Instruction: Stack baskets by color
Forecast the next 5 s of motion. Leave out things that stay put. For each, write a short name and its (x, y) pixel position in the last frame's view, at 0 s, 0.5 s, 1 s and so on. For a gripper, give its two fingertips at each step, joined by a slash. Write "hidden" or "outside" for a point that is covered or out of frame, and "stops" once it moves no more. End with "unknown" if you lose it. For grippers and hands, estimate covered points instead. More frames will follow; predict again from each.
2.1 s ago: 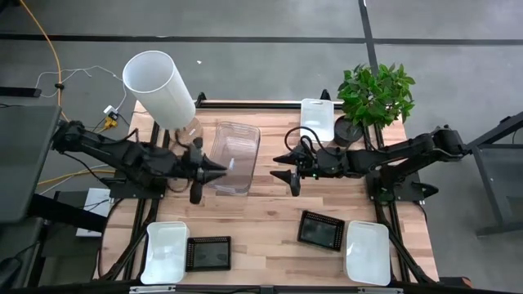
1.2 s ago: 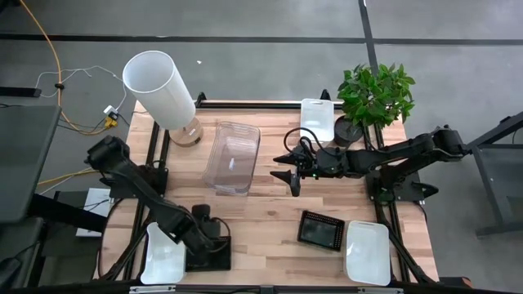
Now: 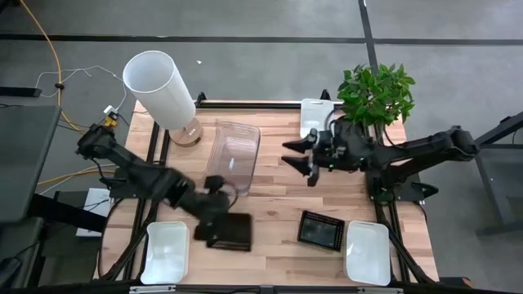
black plastic basket: (229, 232) (280, 231) (320, 238) (319, 232) (299, 230) stops
black plastic basket: (320, 230) (320, 230) (320, 230) (320, 231) (300, 230) stops
robot's left gripper: (227, 214)/(227, 214) (278, 208)/(278, 208) (318, 221)/(318, 221) (317, 214)/(317, 214) (300, 213)/(300, 213) (299, 214)/(299, 214) (304, 209)/(299, 218) (274, 196)/(270, 204) (254, 189)/(253, 189) (224, 161)/(224, 161) (220, 151)/(220, 151)
robot's right gripper: (282, 156)/(283, 145) (308, 131)/(306, 119) (311, 129)/(309, 118) (307, 132)/(306, 121) (307, 133)/(306, 121) (307, 133)/(306, 121) (307, 133)/(306, 121) (307, 134)/(306, 122) (301, 146)/(299, 134) (295, 201)/(294, 194) (295, 223)/(295, 223)

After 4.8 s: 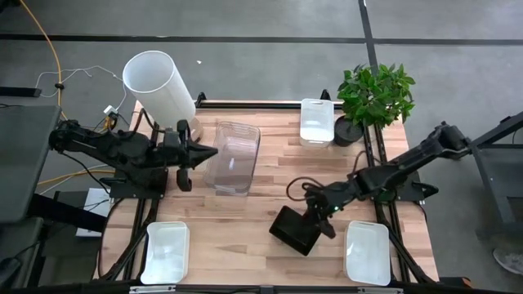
black plastic basket: (296, 230) (296, 230) (296, 230) (296, 230) (303, 215) (304, 193) (304, 180) stops
black plastic basket: (296, 230) (296, 230) (296, 230) (296, 230) (303, 215) (304, 193) (304, 180) stops
robot's right gripper: (299, 225)/(299, 224) (300, 218)/(300, 218) (302, 227)/(302, 227) (310, 231)/(310, 231) (310, 204)/(310, 204) (298, 177)/(298, 177) (317, 172)/(317, 172) (312, 190)/(312, 190) (308, 175)/(308, 175) (299, 173)/(299, 173) (300, 169)/(300, 169)

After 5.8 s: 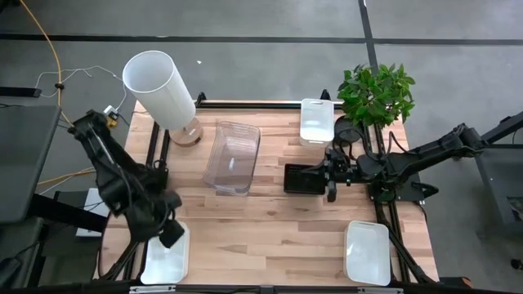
white plastic basket: (165, 252) (165, 252) (165, 252) (165, 252) (180, 234) (212, 174) (269, 138) (309, 115) (319, 113) (318, 115) (313, 115)
robot's left gripper: (175, 228)/(181, 235) (174, 243)/(183, 248) (180, 247)/(190, 251) (185, 251)/(191, 253) (189, 248)/(189, 248) (210, 184)/(210, 184) (273, 127)/(273, 127) (306, 116)/(306, 116) (328, 116)/(328, 116) (322, 111)/(322, 111) (317, 118)/(318, 118)
robot's right gripper: (300, 173)/(300, 173) (300, 173)/(300, 173) (300, 174)/(300, 174) (300, 175)/(300, 175) (300, 175)/(300, 175) (306, 165)/(306, 165) (315, 150)/(315, 150) (315, 142)/(315, 142) (309, 145)/(309, 145) stops

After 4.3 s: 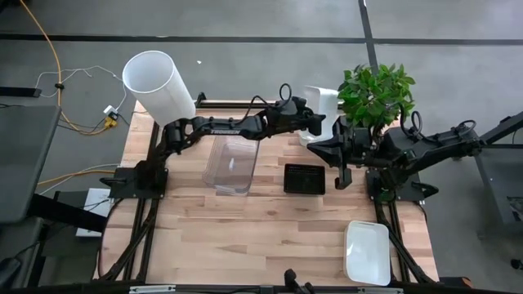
white plastic basket: (320, 114) (315, 115) (311, 116) (308, 118) (306, 121) (305, 122) (305, 122) (305, 122) (303, 121) (294, 117) (291, 117)
white plastic basket: (317, 123) (312, 124) (307, 126) (305, 127) (304, 128) (303, 128) (303, 128) (303, 128) (302, 127) (294, 125) (292, 124)
robot's left gripper: (324, 115)/(324, 115) (320, 115)/(320, 115) (314, 120)/(314, 120) (312, 121)/(312, 121) (309, 118)/(314, 121) (305, 88)/(312, 93) (274, 116)/(274, 117) (238, 149)/(238, 149) stops
robot's right gripper: (308, 145)/(308, 145) (308, 145)/(308, 145) (308, 145)/(308, 145) (308, 145)/(308, 145) (308, 145)/(308, 145) (308, 145)/(308, 145) (306, 141)/(306, 141) (318, 141)/(318, 141) (316, 134)/(316, 134) (306, 129)/(306, 129) (299, 133)/(299, 133)

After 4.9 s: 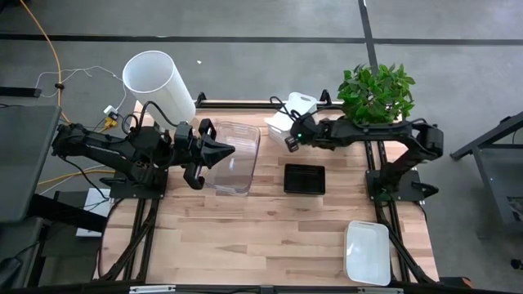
robot's left gripper: (234, 149)/(234, 149) (234, 149)/(234, 149) (234, 149)/(234, 149) (234, 149)/(234, 149) (235, 149)/(235, 149) (235, 148)/(235, 148) (235, 148)/(235, 148) (235, 148)/(235, 148) (235, 148)/(235, 148) (235, 148)/(235, 148) (229, 158)/(229, 158)
robot's right gripper: (300, 132)/(300, 132) (303, 120)/(303, 120) (292, 122)/(292, 122) (293, 119)/(294, 118) (292, 134)/(294, 120) (291, 135)/(288, 123) (291, 128)/(291, 127) (294, 131)/(294, 131) (297, 134)/(297, 134) (300, 137)/(298, 131) (291, 153)/(291, 141)

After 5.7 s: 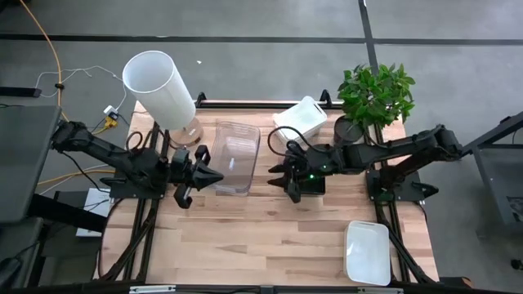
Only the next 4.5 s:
white plastic basket: (367, 252) (367, 252) (367, 252) (367, 252) (367, 252) (361, 247) (340, 231) (289, 162) (291, 111) (300, 107)
robot's left gripper: (224, 178)/(224, 178) (222, 177)/(222, 177) (222, 176)/(222, 176) (222, 174)/(222, 174) (223, 174)/(223, 174) (223, 174)/(223, 174) (223, 174)/(223, 174) (221, 173)/(221, 173) (215, 161)/(215, 161) (215, 159)/(215, 159)
robot's right gripper: (268, 181)/(269, 171) (269, 193)/(270, 183) (274, 201)/(274, 191) (331, 253)/(336, 245) (342, 256)/(352, 255) (338, 248)/(345, 248) (329, 249)/(329, 249) (287, 174)/(287, 174) (299, 127)/(299, 127) (312, 121)/(312, 121)

